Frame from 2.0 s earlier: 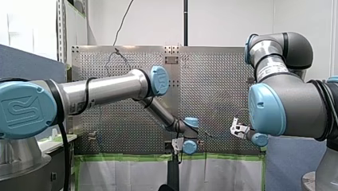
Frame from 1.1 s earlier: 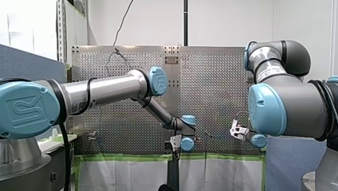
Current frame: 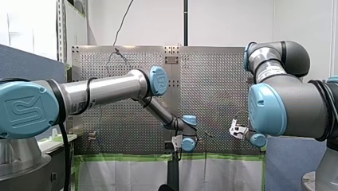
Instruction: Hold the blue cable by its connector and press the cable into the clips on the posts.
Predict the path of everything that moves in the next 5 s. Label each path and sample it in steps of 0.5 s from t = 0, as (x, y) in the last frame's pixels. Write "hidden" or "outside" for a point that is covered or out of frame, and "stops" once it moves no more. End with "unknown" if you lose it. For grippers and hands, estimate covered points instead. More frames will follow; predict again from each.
robot's left gripper: (194, 135) (196, 132) (197, 140) (205, 136) (206, 142) (206, 138) (206, 134) (207, 133) (208, 135) stops
robot's right gripper: (237, 129) (237, 129) (235, 131) (234, 133) stops

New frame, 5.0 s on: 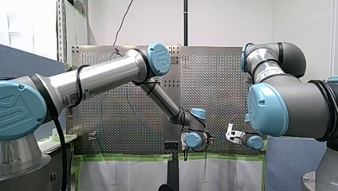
robot's left gripper: (208, 137) (208, 138) (208, 138) (207, 138) (206, 140) (205, 144) (206, 138) (204, 133) (204, 130) (204, 130) (198, 139)
robot's right gripper: (233, 135) (234, 135) (234, 135) (234, 135) (236, 139) (236, 136) (235, 143) (235, 145) (233, 144) (232, 144) (231, 143)

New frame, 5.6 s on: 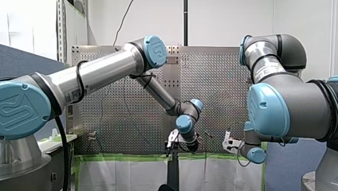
blue cable: (159, 137) (159, 137) (159, 137) (159, 137) (159, 137) (159, 137) (159, 137) (159, 138) (159, 140) (158, 142) (158, 144)
robot's left gripper: (195, 148) (194, 139) (192, 135) (189, 140) (190, 143) (185, 144) (189, 145) (185, 159) (190, 169) (188, 175) (184, 185)

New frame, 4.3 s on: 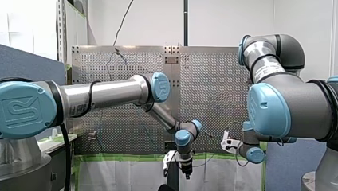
blue cable: (158, 141) (158, 144) (158, 146) (158, 147) (158, 145) (159, 142) (160, 138) (161, 135) (162, 133) stops
robot's left gripper: (188, 174) (185, 180) (184, 185) (185, 187) (187, 180) (191, 168) (195, 154) (202, 138) stops
robot's right gripper: (229, 143) (229, 143) (229, 142) (228, 142) (229, 142) (233, 141) (237, 139) (240, 138) (243, 137) (240, 137) (243, 133)

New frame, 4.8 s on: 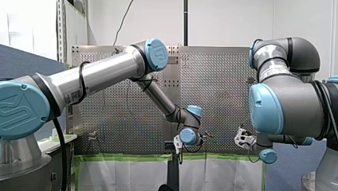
blue cable: (163, 131) (163, 130) (163, 130) (163, 130) (163, 130) (163, 130) (163, 130) (163, 129) (163, 127) (163, 125) (163, 124)
robot's left gripper: (200, 140) (202, 134) (203, 131) (203, 138) (204, 137) (204, 138) (204, 136) (201, 136) (199, 134) (196, 133) (193, 133)

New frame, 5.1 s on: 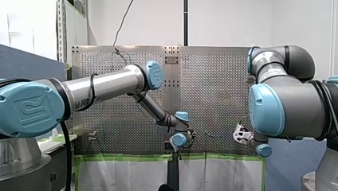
robot's left gripper: (192, 133) (189, 132) (188, 132) (187, 132) (195, 138) (198, 131) (197, 135) (200, 141) (209, 139) (209, 140) (209, 136)
robot's right gripper: (240, 131) (241, 131) (241, 133) (242, 128) (247, 132) (243, 137) (237, 138) (234, 137) stops

